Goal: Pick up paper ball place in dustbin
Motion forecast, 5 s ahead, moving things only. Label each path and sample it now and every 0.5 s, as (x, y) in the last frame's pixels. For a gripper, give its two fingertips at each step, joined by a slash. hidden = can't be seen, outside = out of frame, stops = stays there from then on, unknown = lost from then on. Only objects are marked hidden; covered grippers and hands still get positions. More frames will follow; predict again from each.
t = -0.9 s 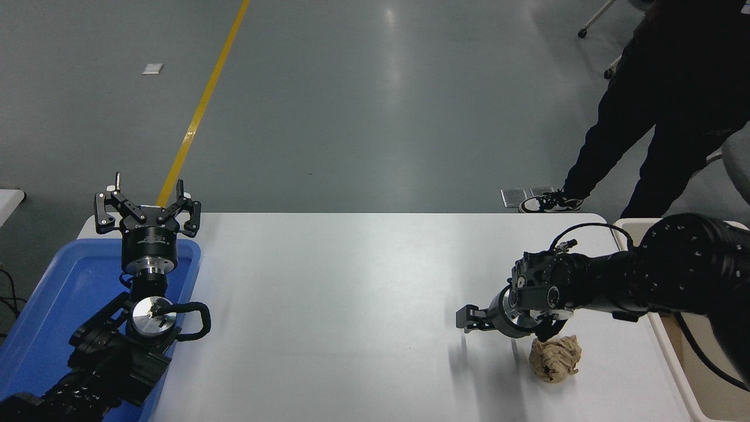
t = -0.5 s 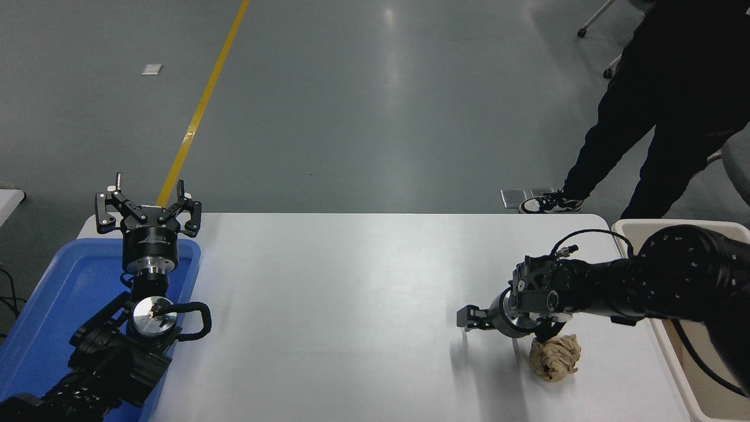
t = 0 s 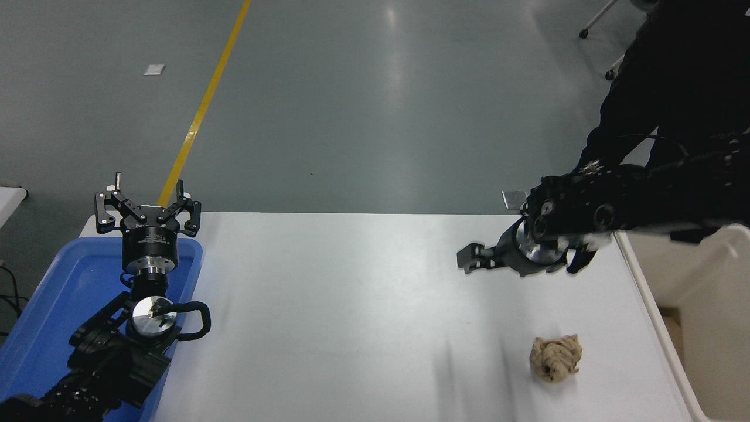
crumpled brown paper ball: (554, 358) (554, 358) (554, 358) (554, 358) (547, 362) (570, 336) (643, 270) (700, 208) (741, 191) hidden hidden
robot's right gripper: (469, 278)/(518, 281) (542, 217)/(601, 227) (602, 250)/(666, 255) (581, 326)/(635, 326) (544, 356)/(578, 359) (565, 340)/(565, 340) (650, 265)/(650, 265) (705, 197)/(705, 197) outside outside (725, 305)/(740, 313)

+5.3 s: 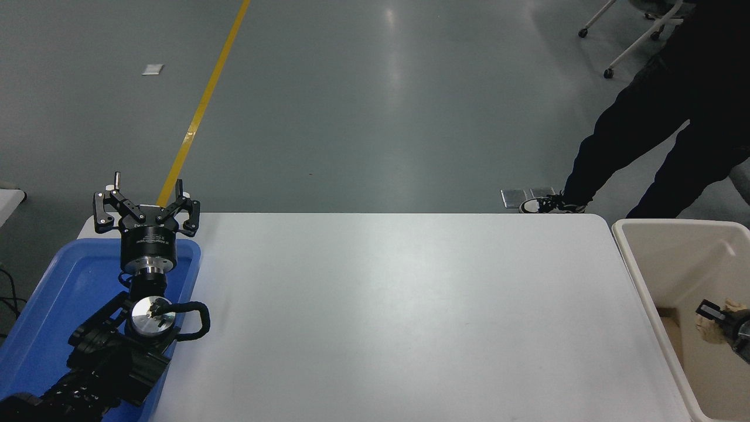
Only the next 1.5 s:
robot's right gripper: (706, 307)/outside (742, 285)/outside (705, 184)/outside (538, 237)/(596, 229)

